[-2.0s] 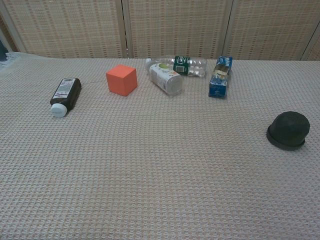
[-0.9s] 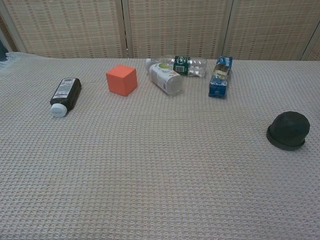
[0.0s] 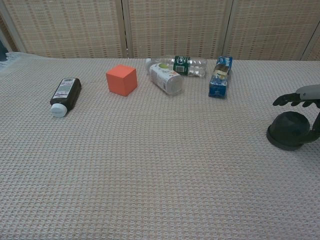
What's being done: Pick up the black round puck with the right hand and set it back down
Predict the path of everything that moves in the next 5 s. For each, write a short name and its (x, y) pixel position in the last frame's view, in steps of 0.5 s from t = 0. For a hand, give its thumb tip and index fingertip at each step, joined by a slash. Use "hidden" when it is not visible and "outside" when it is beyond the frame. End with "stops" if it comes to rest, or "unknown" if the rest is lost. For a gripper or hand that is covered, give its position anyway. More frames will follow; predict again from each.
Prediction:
black domed dice cup: (289, 129) (289, 129) (289, 129) (289, 125) (292, 108) (285, 77) (313, 70) (306, 73) (285, 76) hidden (297, 71)
black round base tray: (286, 137) (286, 137) (286, 137) (285, 133) (288, 116) (279, 84) (307, 77) (301, 80) (271, 85) hidden (283, 80)
right robot hand: (297, 140)/(274, 104) (293, 142)/(267, 110) (293, 145)/(265, 115) (291, 140)/(270, 119) (293, 124)/(275, 101) (292, 95)/(268, 67) (315, 88)/(298, 58) (307, 91)/(289, 62) (283, 94)/(259, 65) outside (290, 88)/(274, 61)

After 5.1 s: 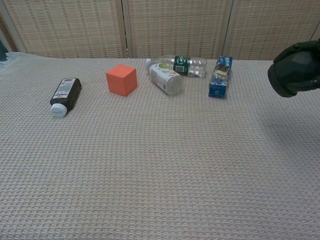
black domed dice cup: (297, 71) (309, 69) (304, 89) (304, 102) (300, 111) (301, 116) (302, 118) (301, 118) (298, 115) stops
black round base tray: (283, 80) (300, 76) (298, 96) (300, 110) (297, 119) (297, 124) (298, 126) (298, 126) (295, 123) (292, 121) (293, 121)
right robot hand: (290, 88)/(274, 61) (306, 86)/(291, 57) (305, 104)/(287, 78) (307, 117)/(288, 94) (305, 124)/(284, 104) (306, 129)/(281, 106) (310, 130)/(282, 98) (316, 125)/(288, 89) (313, 116)/(295, 93) (308, 115)/(291, 95) (309, 121)/(289, 95)

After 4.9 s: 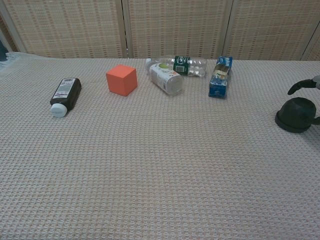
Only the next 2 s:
black domed dice cup: (297, 113) (296, 113) (293, 103) (315, 133) (319, 146)
right robot hand: (309, 121)/(289, 94) (308, 119)/(290, 97) (306, 110)/(289, 86) (318, 139)/(311, 114) (319, 145)/(313, 113)

